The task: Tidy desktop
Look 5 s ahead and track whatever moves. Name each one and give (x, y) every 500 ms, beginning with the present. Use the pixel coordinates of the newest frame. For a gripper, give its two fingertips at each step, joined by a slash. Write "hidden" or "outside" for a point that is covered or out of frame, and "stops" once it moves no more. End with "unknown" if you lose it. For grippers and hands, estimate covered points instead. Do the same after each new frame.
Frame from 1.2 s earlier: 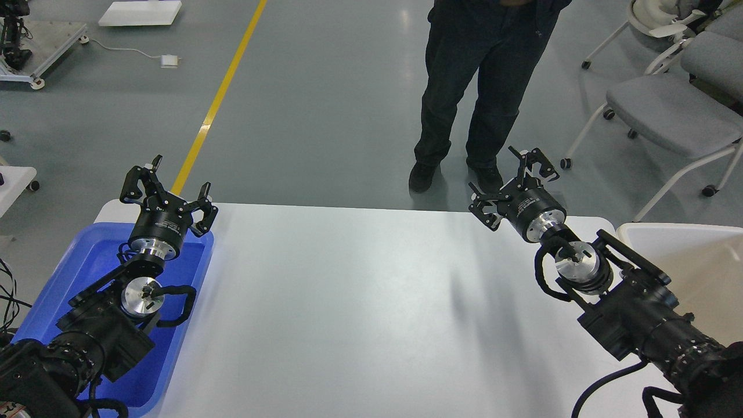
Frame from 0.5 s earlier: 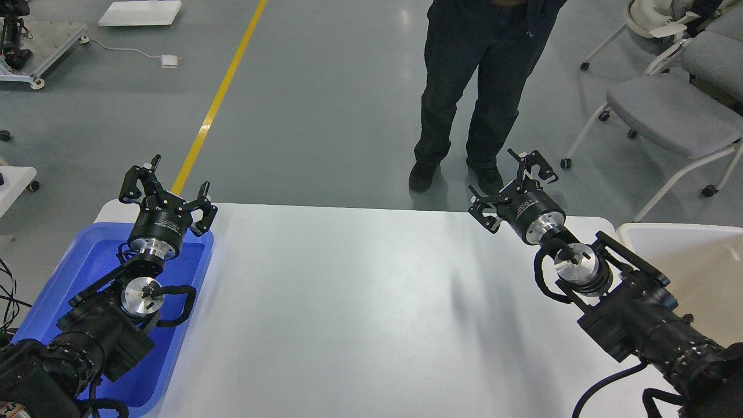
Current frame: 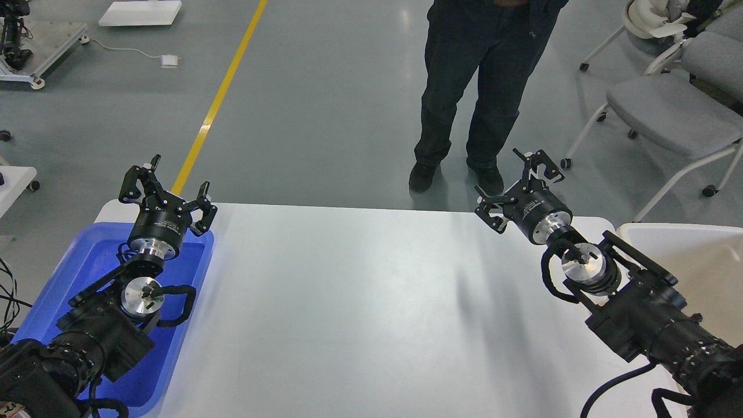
crumpled brown paper ball: hidden hidden (619, 315) (619, 315) (619, 315) (619, 315) (619, 315) (619, 315) (616, 316) (612, 316) (625, 295)
robot's right gripper: (520, 153)/(484, 185) (536, 151)/(503, 187) (563, 151)/(544, 194) (564, 206)/(582, 241) (595, 252)/(634, 266) (592, 281)/(635, 281) (592, 288)/(635, 285) (585, 297)/(627, 293) (579, 298)/(616, 295) (589, 303)/(589, 303) (595, 281)/(595, 281)

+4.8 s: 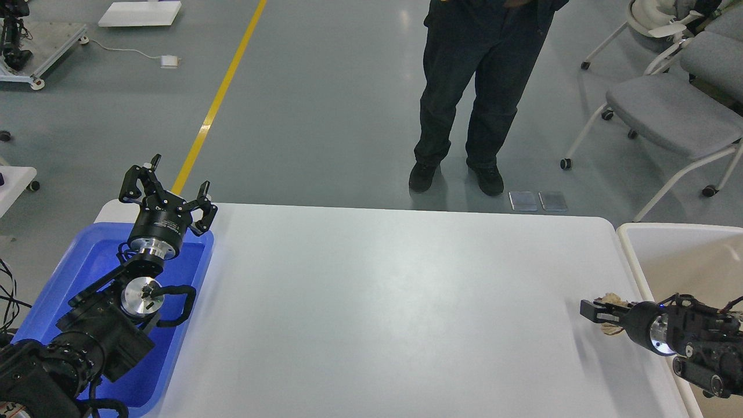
crumpled brown paper ball: (613, 313) (641, 267) (700, 202) hidden hidden (725, 295) (706, 309) (686, 310) hidden hidden hidden
robot's right gripper: (591, 295)/(591, 295) (616, 250)/(616, 250) (675, 178)/(675, 178) outside outside outside (724, 282)/(722, 306) (731, 274)/(723, 320) (738, 261)/(727, 306) outside/(720, 238) (699, 111)/(654, 152)

